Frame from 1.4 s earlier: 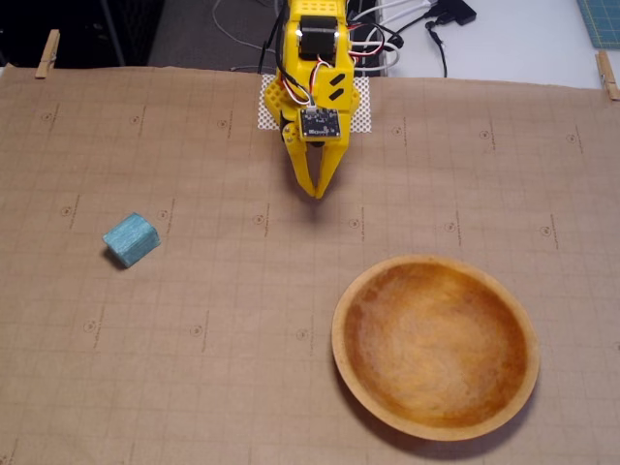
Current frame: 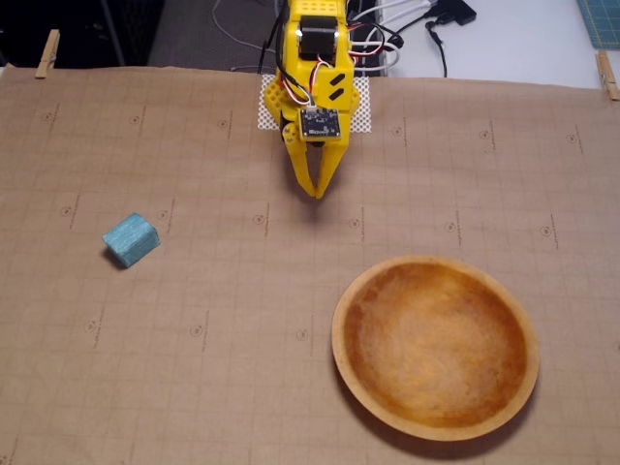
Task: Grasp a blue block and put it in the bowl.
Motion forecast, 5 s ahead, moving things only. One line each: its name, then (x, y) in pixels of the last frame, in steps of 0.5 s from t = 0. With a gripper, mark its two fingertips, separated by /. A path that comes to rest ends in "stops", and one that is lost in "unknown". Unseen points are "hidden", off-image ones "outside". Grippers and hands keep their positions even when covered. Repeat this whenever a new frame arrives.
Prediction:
gripper: (315, 198)/(315, 198) (317, 190)/(317, 190) (322, 173)/(322, 173) (300, 148)/(300, 148) (221, 193)/(221, 193) (206, 198)/(146, 169) (189, 203)/(126, 159) (190, 239)/(132, 195) (182, 270)/(126, 226) (156, 253)/(106, 205) (149, 251)/(107, 202)

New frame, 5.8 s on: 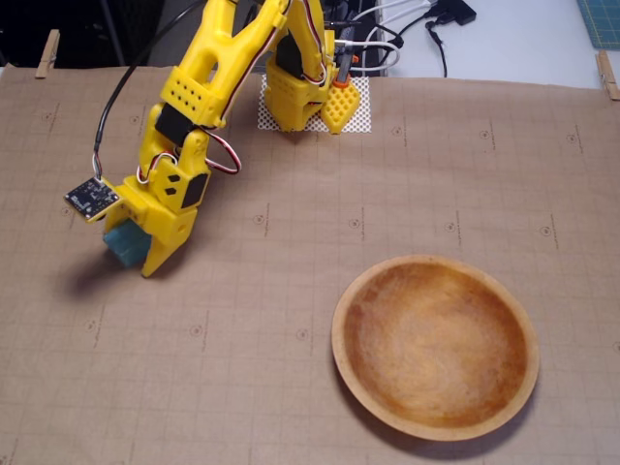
blue block: (131, 239) (148, 242) (159, 246) (180, 215) (266, 197) (359, 226) (432, 270) (425, 310) (436, 339) (448, 352) (440, 362)
gripper: (144, 275)/(113, 243) (159, 264)/(142, 247) (170, 265)/(155, 253) (178, 246)/(155, 235) (273, 221)/(244, 216) (420, 246)/(393, 251) (444, 290)/(420, 297) (431, 332)/(407, 337) (443, 363)/(419, 369) (464, 374)/(442, 380) (460, 375)/(424, 386)

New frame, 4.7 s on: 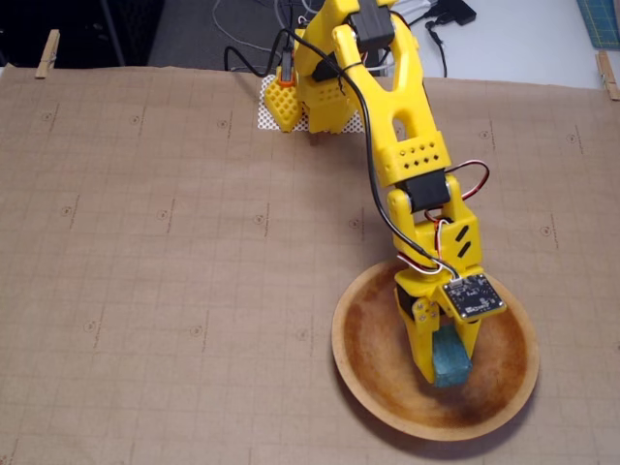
blue block: (449, 356) (434, 366) stops
gripper: (460, 375)/(437, 381) (460, 374)/(404, 390) (454, 364)/(355, 390) (455, 327)/(351, 354) (434, 230)/(319, 256) (384, 198)/(329, 204) (344, 149)/(330, 149) (330, 125)/(330, 125) (327, 137)/(327, 137) (326, 147)/(326, 147) (322, 173)/(322, 173)

